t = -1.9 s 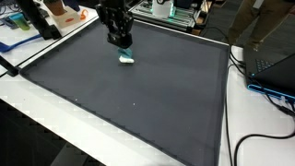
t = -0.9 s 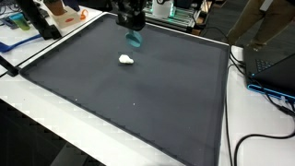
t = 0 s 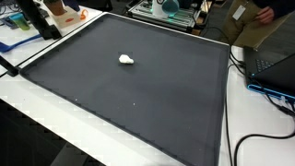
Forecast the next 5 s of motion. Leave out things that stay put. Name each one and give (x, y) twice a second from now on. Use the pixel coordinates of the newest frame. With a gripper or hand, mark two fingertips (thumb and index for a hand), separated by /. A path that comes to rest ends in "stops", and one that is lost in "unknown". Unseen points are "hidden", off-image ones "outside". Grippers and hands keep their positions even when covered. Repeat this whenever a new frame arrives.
teal scoop with black grip block: (170, 3) hidden (237, 7) hidden hidden hidden hidden hidden hidden hidden hidden
human hand: (257, 14)/(256, 18) (176, 2)/(179, 7) (237, 14)/(237, 18) outside outside outside outside outside outside outside outside
gripper: outside outside outside outside outside/(162, 2) outside/(158, 3) (121, 24)/(140, 29) (125, 42)/(141, 47) (123, 43)/(139, 48) (125, 45)/(142, 49) (128, 46)/(145, 49)

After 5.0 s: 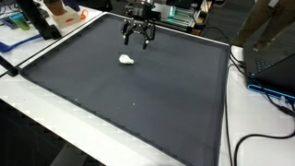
gripper: (128, 46)/(145, 49) (125, 45)/(142, 49) (119, 44)/(135, 49) (118, 44)/(134, 50) (113, 44)/(129, 50) (115, 45)/(131, 51) (117, 48)/(133, 55) (116, 46)/(133, 55) (117, 42)/(133, 53) (116, 40)/(132, 51) (111, 35)/(125, 47)

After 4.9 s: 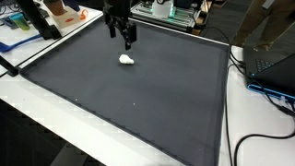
gripper: (113, 37)/(128, 49) (106, 35)/(122, 46) (101, 36)/(116, 47) (98, 35)/(113, 47) (94, 39)/(106, 50) (94, 48)/(106, 59) (95, 54)/(106, 65) (100, 54)/(110, 65) (102, 53)/(112, 65) (104, 55)/(113, 66) (102, 50)/(115, 60)

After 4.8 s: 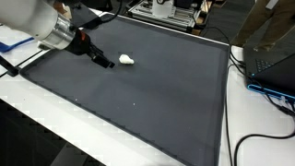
teal scoop with black grip block: hidden hidden hidden hidden hidden hidden hidden hidden (262, 25) (224, 16) (194, 13)
human hand: outside outside outside outside outside outside outside outside (269, 21)/(267, 28) (225, 17)/(221, 23) (192, 16)/(188, 20)
gripper: (102, 54)/(113, 65) (103, 44)/(117, 54) (115, 30)/(130, 38) (117, 26)/(132, 35) (118, 24)/(134, 33) (138, 9)/(154, 17) (150, 6)/(166, 13) (149, 7)/(165, 15) (152, 5)/(169, 11) (152, 6)/(169, 11) (159, 7)/(177, 10)

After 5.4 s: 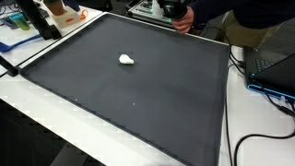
teal scoop with black grip block: (177, 15) (178, 14) (178, 13) (178, 14) (178, 15) (178, 15) (177, 15) (164, 13) (154, 7) (143, 7) (135, 11)
human hand: (176, 18)/(172, 22) (178, 17)/(174, 22) (179, 16)/(176, 21) (178, 16)/(174, 21) (177, 17)/(172, 21) (198, 16)/(195, 21) (258, 13)/(256, 19) outside (282, 19)/(279, 24) (282, 21)/(278, 26) (282, 22)/(278, 28)
gripper: (162, 7)/(181, 9) (164, 8)/(180, 9) (166, 9)/(177, 10) (166, 8)/(178, 9) (165, 8)/(177, 9) (166, 8)/(176, 9) (167, 8)/(176, 9) (155, 5)/(165, 6) outside outside outside

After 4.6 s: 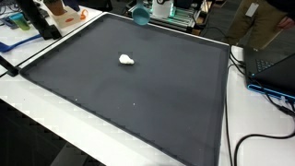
teal scoop with black grip block: (140, 7) (133, 12) (127, 17) (122, 27) (120, 33) (119, 37) (117, 39) (116, 40) (115, 41) (126, 20) (166, 4)
human hand: (282, 22)/(278, 27) (282, 23)/(278, 28) (282, 24)/(279, 29) (283, 24)/(280, 29) (283, 25)/(281, 30) (283, 25)/(281, 30) (284, 25)/(281, 30) (284, 26)/(281, 31) (285, 27)/(282, 32) (283, 35)/(281, 39) (258, 21)/(256, 26)
gripper: outside outside (117, 2)/(130, 2) (113, 17)/(125, 16) (111, 25)/(123, 24) (111, 28)/(122, 27) (111, 33)/(122, 32) (107, 34)/(118, 32) (104, 35)/(114, 33) (112, 9)/(125, 7) outside

